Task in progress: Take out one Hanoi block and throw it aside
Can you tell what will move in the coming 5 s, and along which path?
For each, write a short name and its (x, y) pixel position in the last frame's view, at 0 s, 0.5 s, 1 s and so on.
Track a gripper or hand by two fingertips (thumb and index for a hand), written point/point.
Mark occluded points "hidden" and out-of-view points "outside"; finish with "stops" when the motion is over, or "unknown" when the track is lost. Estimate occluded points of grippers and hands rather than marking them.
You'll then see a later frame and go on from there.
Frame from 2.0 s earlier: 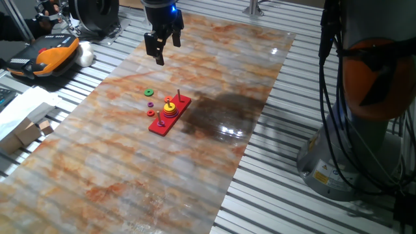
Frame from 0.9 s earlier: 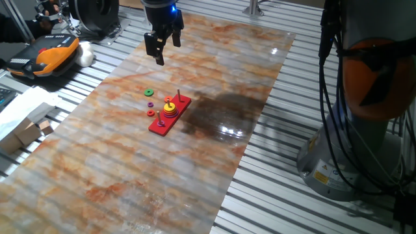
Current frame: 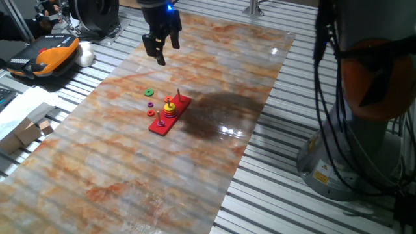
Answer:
human operator hand: (55, 13)/(52, 3) (55, 13)/(52, 3) (55, 13)/(52, 3) (55, 13)/(52, 3) (55, 13)/(52, 3) (54, 13)/(52, 3) (49, 7)/(46, 1) outside outside outside (31, 9)/(27, 3)
gripper: (162, 63)/(176, 48) (167, 61)/(173, 54) (170, 59)/(171, 57) (170, 59)/(171, 57) (170, 59)/(172, 57) (170, 59)/(172, 57) (170, 59)/(172, 57) (170, 59)/(172, 57) (169, 59)/(171, 58) (164, 73)/(170, 68) (161, 88)/(172, 79)

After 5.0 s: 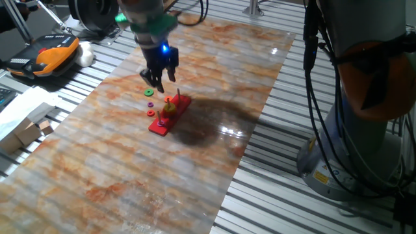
yellow ring disc: (170, 107) (170, 107) (170, 107) (170, 107) (170, 107) (170, 107) (170, 107) (169, 105) (165, 97) (163, 87) (167, 87)
human operator hand: (31, 9)/(27, 3) (35, 11)/(32, 3) (39, 12)/(35, 4) (40, 15)/(37, 5) (41, 17)/(38, 7) (42, 17)/(39, 8) (42, 18)/(39, 8) (41, 16)/(38, 7) (36, 9)/(32, 2) (31, 4)/(25, 1) (31, 4)/(26, 1)
gripper: (161, 88)/(172, 79) (161, 97)/(171, 89) (161, 101)/(171, 92) (161, 106)/(172, 98) (163, 108)/(173, 100) (164, 110)/(174, 101) (164, 110)/(174, 102) (165, 109)/(172, 103) (162, 101)/(169, 94) (155, 78)/(163, 73) (150, 74)/(162, 67)

